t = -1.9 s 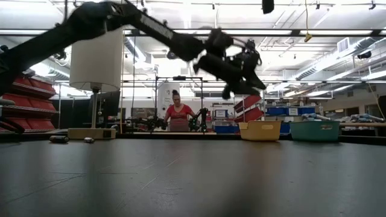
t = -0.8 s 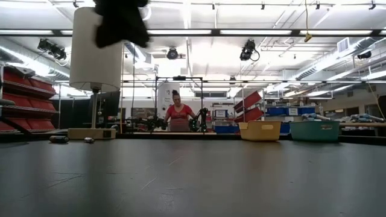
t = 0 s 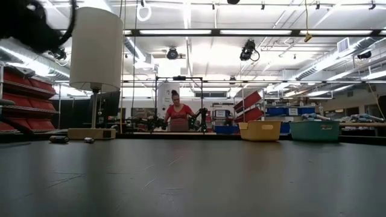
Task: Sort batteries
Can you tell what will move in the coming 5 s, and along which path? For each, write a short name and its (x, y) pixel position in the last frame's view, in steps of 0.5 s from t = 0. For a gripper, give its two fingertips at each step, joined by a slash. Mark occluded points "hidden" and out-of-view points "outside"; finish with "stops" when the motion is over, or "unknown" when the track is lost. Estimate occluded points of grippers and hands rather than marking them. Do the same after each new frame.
left gripper: outside outside outside outside outside outside outside outside (22, 94)/(27, 93) (31, 104)/(35, 103) (26, 119)/(33, 121)
right gripper: outside outside outside outside outside outside outside outside (202, 8)/(206, 0) outside (189, 7)/(194, 0)

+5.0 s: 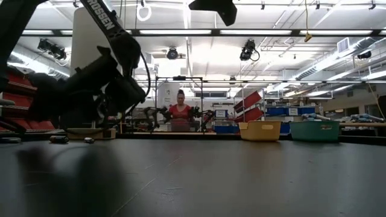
left gripper: (26, 119)/(33, 121) (23, 132)/(29, 133) (20, 139)/(24, 141) (20, 136)/(23, 138) (22, 131)/(25, 133) outside outside outside outside outside outside

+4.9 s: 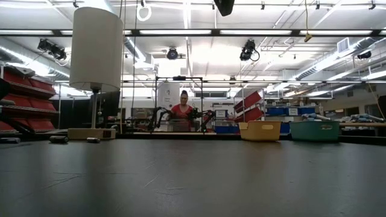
black and copper battery: hidden hidden (21, 103) (90, 55) (137, 23) (155, 10) (157, 12) (163, 33) (216, 90) hidden hidden
left gripper: outside outside outside (82, 69)/(85, 59) (135, 37)/(138, 26) (155, 23)/(157, 12) (156, 24)/(159, 12) (154, 38)/(162, 23) (150, 54)/(160, 39) (126, 68)/(137, 58) (95, 93)/(101, 88)
right gripper: outside outside outside (158, 21)/(157, 5) (150, 20)/(149, 1) (151, 15)/(152, 0) (151, 15)/(153, 3) (157, 34)/(158, 26) (212, 92)/(210, 88) (250, 113)/(246, 112) (239, 107)/(235, 107)

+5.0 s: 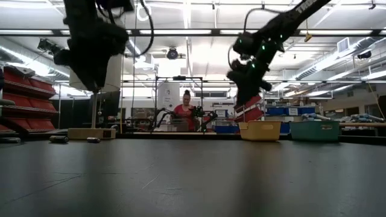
black battery: (59, 139) (59, 139) (59, 139) (59, 139) (59, 139) (56, 140) (60, 128) (114, 90) (191, 53) (203, 44) (204, 40)
left gripper: (95, 93)/(101, 88) (73, 105)/(80, 103) (57, 116)/(65, 116) (55, 127)/(64, 127) (52, 138)/(62, 139) (51, 143)/(59, 144) (59, 130)/(66, 131) (113, 90)/(118, 89) (190, 54)/(193, 48) (203, 45)/(206, 38) (203, 42)/(206, 35)
right gripper: (239, 107)/(235, 107) (218, 85)/(215, 82) (201, 67)/(198, 60) (199, 66)/(196, 58) (199, 65)/(195, 57) (199, 65)/(195, 57) (201, 65)/(197, 57) (204, 71)/(201, 63) (205, 72)/(202, 62) (204, 54)/(201, 45) (200, 49)/(198, 40)

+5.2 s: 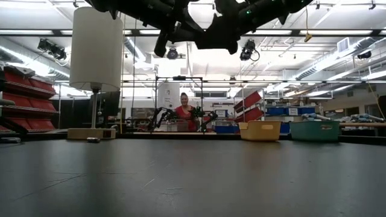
black battery: (204, 39) (214, 53) (240, 82) (265, 111) hidden hidden hidden hidden hidden hidden hidden
silver and black battery: (93, 140) (93, 140) (93, 140) (93, 140) (93, 140) (93, 140) (93, 140) (93, 140) (94, 140) (98, 141) (112, 141)
left gripper: (203, 41)/(206, 34) (193, 56)/(201, 45) (183, 57)/(193, 45) (155, 62)/(164, 55) (127, 82)/(134, 79) (94, 110)/(101, 108) (75, 131)/(86, 129) (82, 138)/(97, 137) (88, 142)/(102, 142) (97, 139)/(104, 138) (130, 119)/(134, 117)
right gripper: (198, 48)/(196, 40) (211, 63)/(211, 55) (244, 87)/(243, 83) (264, 107)/(260, 106) (242, 88)/(238, 85) (220, 65)/(217, 57) (208, 49)/(205, 39) (209, 48)/(206, 38) (209, 48)/(206, 37) (210, 49)/(207, 40) (219, 58)/(215, 50)

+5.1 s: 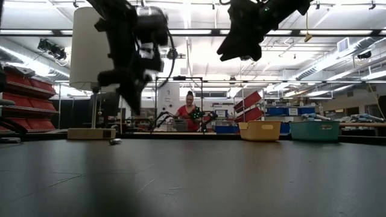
left gripper: (137, 115)/(140, 113) (130, 108)/(134, 107) (117, 125)/(130, 124) (123, 116)/(138, 114) (118, 137)/(136, 135) (119, 142)/(139, 140) (127, 142)/(142, 143) (131, 121)/(144, 123) (131, 118)/(144, 118) (130, 121)/(144, 119) (128, 124)/(141, 123)
right gripper: (221, 60)/(217, 52) (222, 61)/(219, 54) (218, 57)/(215, 49) (215, 51)/(212, 42) (213, 48)/(212, 37) (215, 46)/(215, 36) (218, 51)/(217, 41) (221, 55)/(219, 45) (217, 50)/(216, 39) (212, 42)/(211, 31) (215, 46)/(215, 35)

